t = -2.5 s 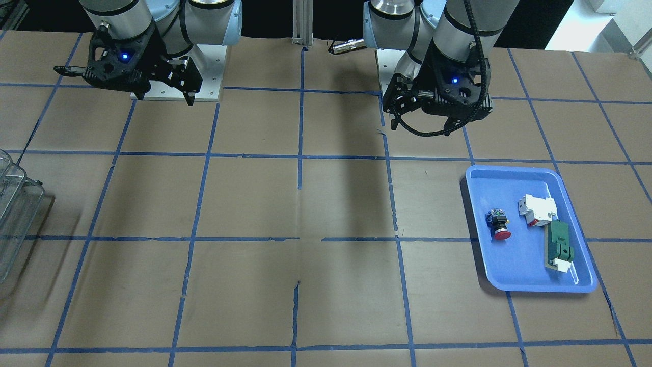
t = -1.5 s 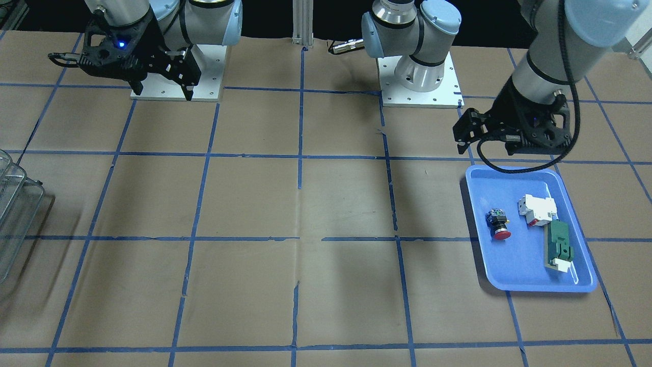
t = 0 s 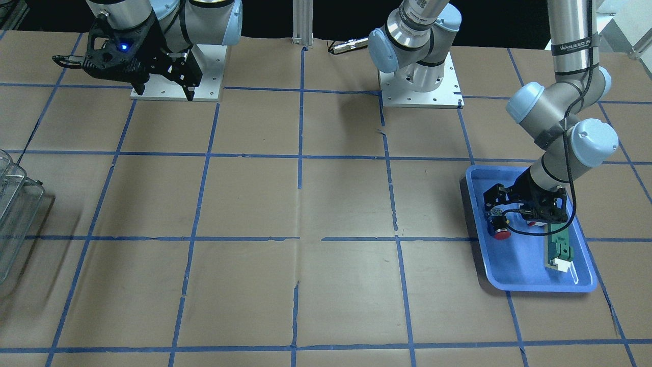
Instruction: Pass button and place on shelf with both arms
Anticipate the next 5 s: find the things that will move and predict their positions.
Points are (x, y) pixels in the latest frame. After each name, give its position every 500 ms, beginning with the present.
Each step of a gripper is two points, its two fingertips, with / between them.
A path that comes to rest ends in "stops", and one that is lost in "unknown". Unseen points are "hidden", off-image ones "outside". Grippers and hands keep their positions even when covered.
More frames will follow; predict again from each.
red push button with black body: (499, 224) (499, 224) (499, 224) (494, 226) (488, 228) (461, 215) (392, 173) (341, 146) (314, 138) (302, 133) (303, 132)
robot's left gripper: (519, 212)/(486, 209) (515, 215)/(485, 213) (509, 216)/(483, 214) (503, 218)/(489, 216) (507, 222)/(491, 220) (469, 209)/(452, 207) (394, 165)/(374, 161) (343, 135)/(324, 132) (316, 127)/(297, 124) stops
robot's right gripper: (190, 99)/(144, 93) (190, 99)/(144, 93) (190, 99)/(144, 93) (189, 99)/(144, 93) (189, 99)/(144, 93) (187, 100)/(141, 94) (179, 102)/(133, 95) (165, 105)/(120, 97) (146, 107)/(101, 99) (150, 115)/(106, 108) (149, 125)/(105, 119)

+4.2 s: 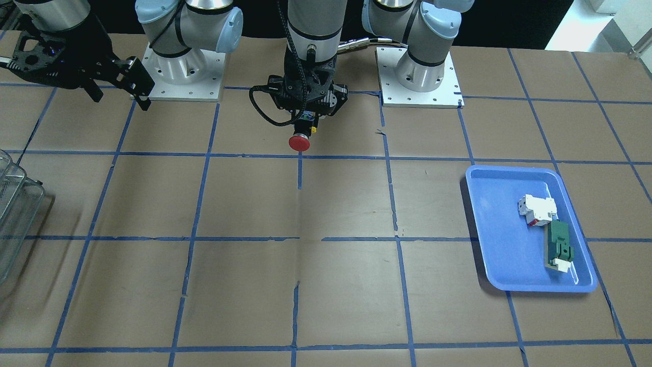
robot's right gripper: (146, 108)/(102, 100) (151, 122)/(107, 116) (148, 125)/(103, 123) (152, 123)/(104, 127) (169, 117)/(121, 141) (166, 118)/(124, 150) (173, 123)/(139, 158) (190, 139)/(161, 179) (193, 140)/(164, 180) (195, 136)/(162, 176) (184, 146)/(140, 167)

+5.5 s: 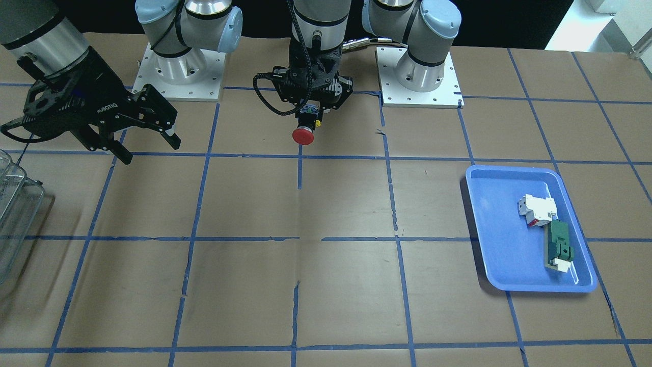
robot's right gripper: (177, 147)/(132, 160) (180, 141)/(136, 143) (183, 126)/(137, 115) (182, 137)/(135, 125) (195, 155)/(149, 142) (228, 167)/(184, 153) (276, 168)/(230, 157) (298, 155)/(253, 147) (315, 153)/(271, 146) (320, 152)/(277, 144) (324, 150)/(280, 143)

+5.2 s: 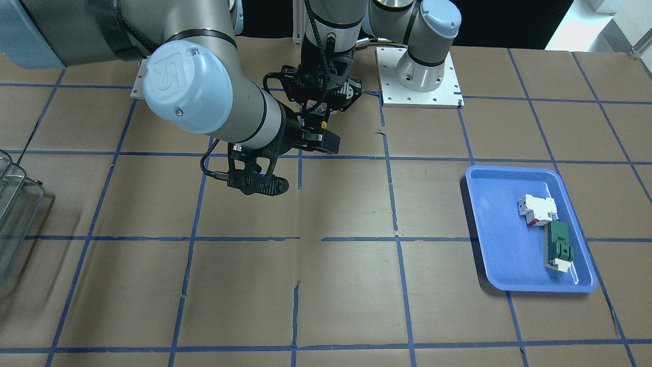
red push button with black body: (315, 125) (315, 125) (315, 125) (315, 125) (315, 125) (316, 125) (317, 125) (303, 135) (283, 149) (263, 163) hidden
robot's left gripper: (323, 122)/(304, 119) (324, 122)/(304, 119) (324, 122)/(304, 119) (324, 122)/(304, 119) (324, 122)/(304, 119) (324, 122)/(305, 119) (327, 123)/(300, 118) (337, 122)/(292, 114) (339, 116)/(294, 108) (348, 103)/(303, 96) (355, 110)/(310, 102)
robot's right gripper: (327, 149)/(284, 142) (329, 147)/(286, 138) (325, 146)/(294, 140) (325, 146)/(296, 140) (324, 145)/(296, 139) (324, 143)/(306, 140) (324, 143)/(306, 139) (323, 143)/(305, 139) (313, 150)/(295, 147) (272, 182)/(253, 178) (183, 210)/(162, 209)

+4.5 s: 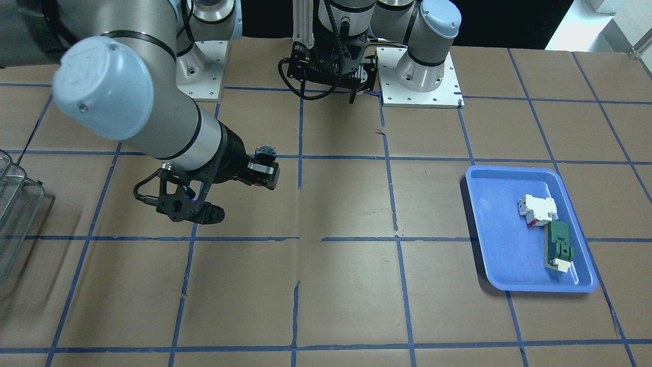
robot's left gripper: (348, 103)/(304, 96) (355, 110)/(310, 102) (351, 113)/(307, 103) (320, 110)/(278, 96) (290, 116)/(252, 99) (290, 118)/(252, 99) (337, 137)/(295, 125) (396, 140)/(352, 133) (454, 140)/(407, 135) (460, 132)/(412, 126) (461, 128)/(412, 121)
robot's right gripper: (270, 183)/(251, 179) (181, 210)/(159, 209) (71, 208)/(45, 213) outside outside outside outside outside outside outside outside

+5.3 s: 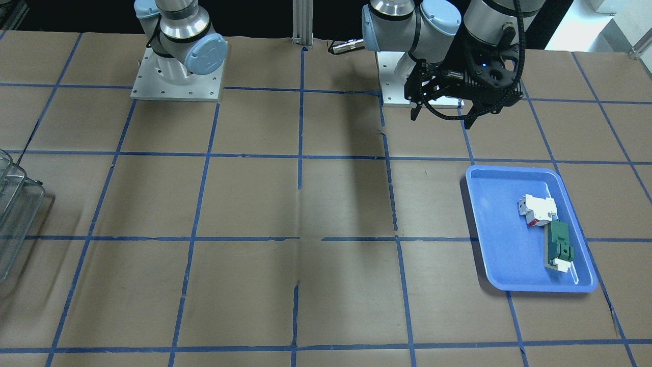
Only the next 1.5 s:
robot's left gripper: (463, 127)/(414, 120) (463, 125)/(415, 114) (458, 125)/(411, 113) (441, 122)/(395, 110)
robot's right gripper: outside (45, 152)/outside (161, 142)/(113, 129) (199, 115)/(152, 107)

